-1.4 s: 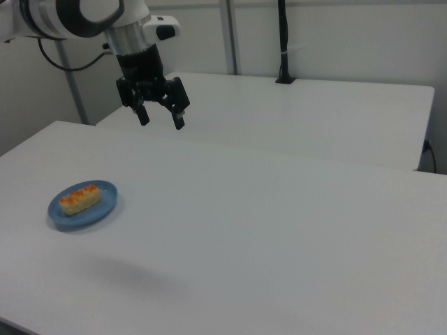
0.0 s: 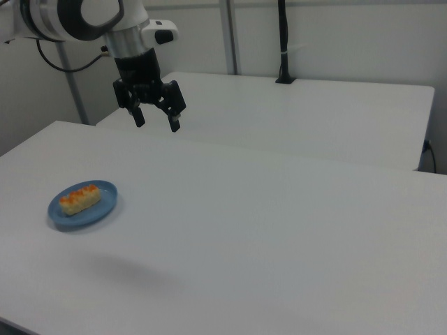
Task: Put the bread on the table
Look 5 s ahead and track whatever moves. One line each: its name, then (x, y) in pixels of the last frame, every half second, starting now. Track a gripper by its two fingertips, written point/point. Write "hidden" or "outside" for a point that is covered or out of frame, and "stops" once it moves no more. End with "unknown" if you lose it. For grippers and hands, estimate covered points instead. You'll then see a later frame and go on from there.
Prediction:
orange-topped bread roll: (80, 200) (80, 200) (80, 200) (80, 200) (80, 200) (80, 200) (80, 200) (80, 200) (104, 188) (128, 177) (149, 176)
gripper: (175, 129)/(143, 125) (175, 130)/(143, 126) (175, 135)/(143, 131) (172, 139)/(140, 135) (138, 149)/(109, 142) (95, 160)/(76, 147) (78, 187)/(64, 173) (81, 202)/(67, 189) (80, 200)/(77, 198) (104, 175)/(101, 174) (163, 175)/(160, 175)

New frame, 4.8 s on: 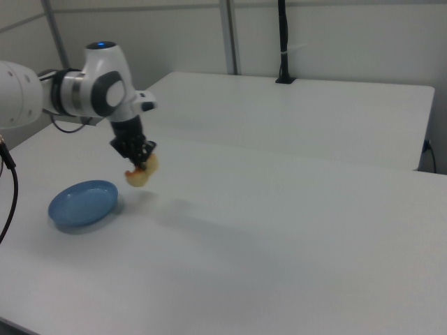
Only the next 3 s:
orange-topped bread roll: (142, 170) (159, 183) (176, 195) (180, 198) stops
gripper: (141, 170)/(138, 170) (176, 190)/(173, 189) (183, 200)/(177, 199) (197, 183)/(171, 179) (168, 131)/(142, 123) (140, 116)/(113, 105) (163, 121)/(135, 113)

